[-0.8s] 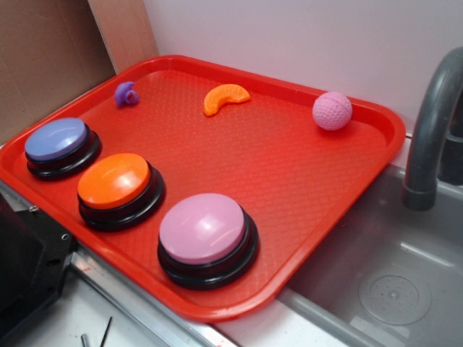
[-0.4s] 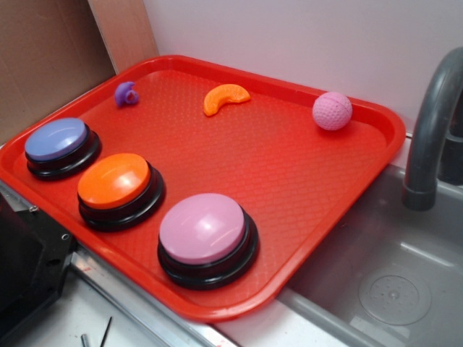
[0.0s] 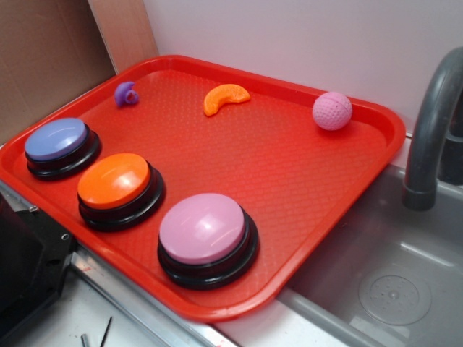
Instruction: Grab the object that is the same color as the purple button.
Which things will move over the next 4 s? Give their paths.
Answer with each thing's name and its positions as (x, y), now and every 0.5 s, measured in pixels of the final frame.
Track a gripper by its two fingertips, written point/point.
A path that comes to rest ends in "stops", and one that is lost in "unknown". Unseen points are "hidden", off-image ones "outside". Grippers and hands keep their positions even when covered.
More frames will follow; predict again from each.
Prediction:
small purple toy: (126, 95) (126, 95) (126, 95) (126, 95) (126, 95) (127, 93) (126, 75) (121, 32) (118, 6)
robot's right gripper: outside (18, 26)/outside (72, 61)/(121, 33) (89, 90)/(132, 67) (95, 105)/(135, 85) (113, 106)/(142, 90) (114, 95)/(142, 86) (122, 43)/(154, 37) (111, 23)/(146, 17)

